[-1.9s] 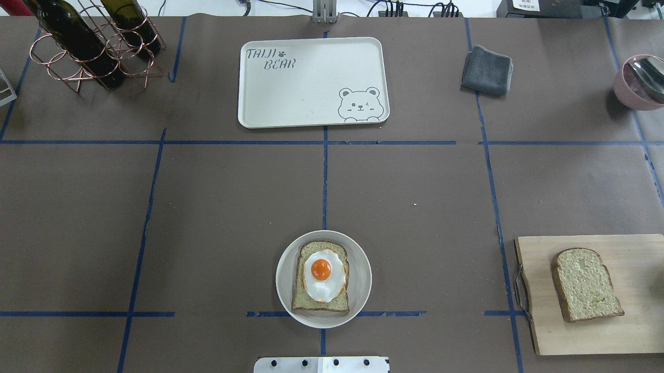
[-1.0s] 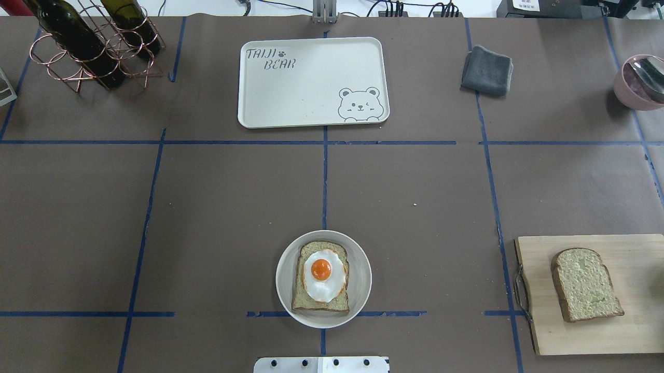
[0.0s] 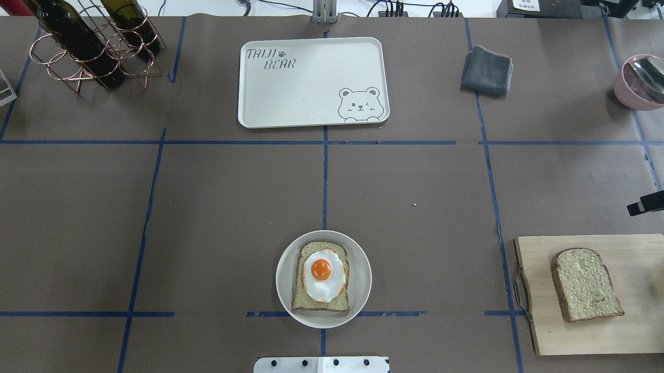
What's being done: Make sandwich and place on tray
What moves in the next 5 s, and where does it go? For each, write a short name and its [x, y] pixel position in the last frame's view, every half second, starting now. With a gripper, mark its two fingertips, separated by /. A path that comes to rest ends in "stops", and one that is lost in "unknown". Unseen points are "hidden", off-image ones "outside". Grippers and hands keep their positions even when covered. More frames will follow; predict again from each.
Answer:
plain bread slice: [586, 285] [586, 285] [586, 285] [586, 285] [585, 285] [578, 283] [550, 270] [443, 263] [351, 271] [321, 275] [319, 275]
robot's right gripper: [629, 212]/[663, 209] [600, 254]/[633, 254] [593, 273]/[623, 274] [596, 277]/[616, 277] [600, 277]/[604, 277] [598, 275]/[601, 275] [571, 264]/[573, 264] [467, 255]/[469, 255] [369, 268]/[371, 269] [344, 271]/[346, 272] [344, 271]/[346, 271]

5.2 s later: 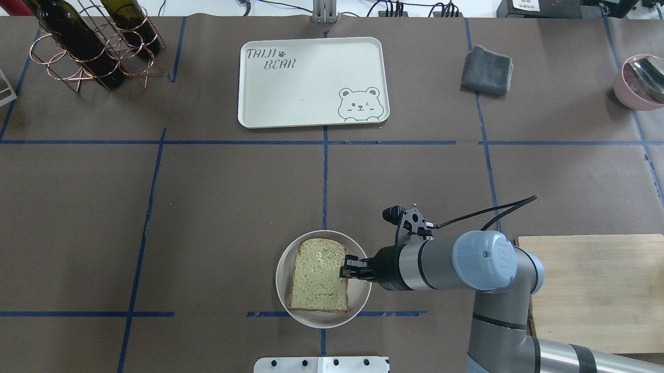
robot's left gripper: outside outside outside outside [34, 182]/[58, 184] [186, 234]/[213, 226] [250, 259]/[276, 253] [266, 272]/[282, 269] [271, 281]/[285, 279] [275, 290]/[289, 288] [280, 292]/[290, 291]
robot's right gripper: [344, 271]/[346, 272] [346, 271]/[348, 271] [344, 270]/[354, 272] [351, 254]/[383, 265] [447, 206]/[478, 224] [496, 180]/[525, 199] [502, 181]/[531, 198] [502, 181]/[532, 198] stops

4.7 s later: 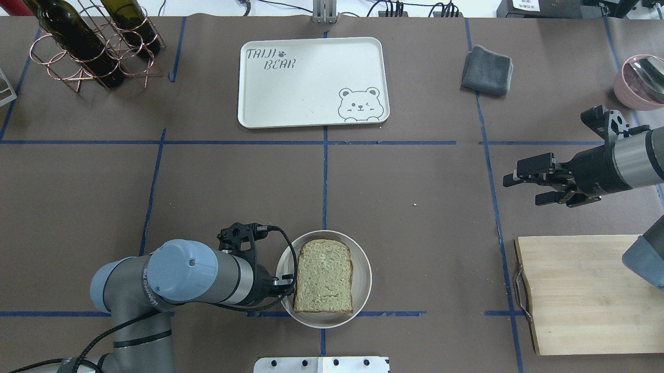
plain bread slice: [324, 277] [327, 278] [343, 264] [360, 214] [354, 132] [334, 72] stops
round white plate: [324, 279] [327, 281] [341, 268] [356, 218] [349, 139] [330, 82] [325, 76] stops
bread slice with fried egg: hidden hidden [349, 259] [356, 217] [349, 138] [330, 81] [325, 76] stops
robot's left gripper: [277, 291]/[290, 290] [284, 292]/[289, 291] [296, 289]/[298, 289] [321, 248]/[323, 247] [337, 165]/[338, 163] [322, 116]/[322, 115] [315, 109]/[316, 107] [311, 112]/[314, 107] [283, 130]/[291, 115] [209, 165]/[222, 155] [69, 164]/[87, 161]
robot's right gripper: [505, 183]/[534, 200] [506, 184]/[536, 201] [507, 184]/[537, 202] [511, 186]/[541, 203] [514, 187]/[544, 205] [515, 188]/[545, 205] [515, 188]/[545, 205] [515, 188]/[545, 205] [517, 185]/[547, 203] [564, 161]/[593, 180] [623, 148]/[651, 160]

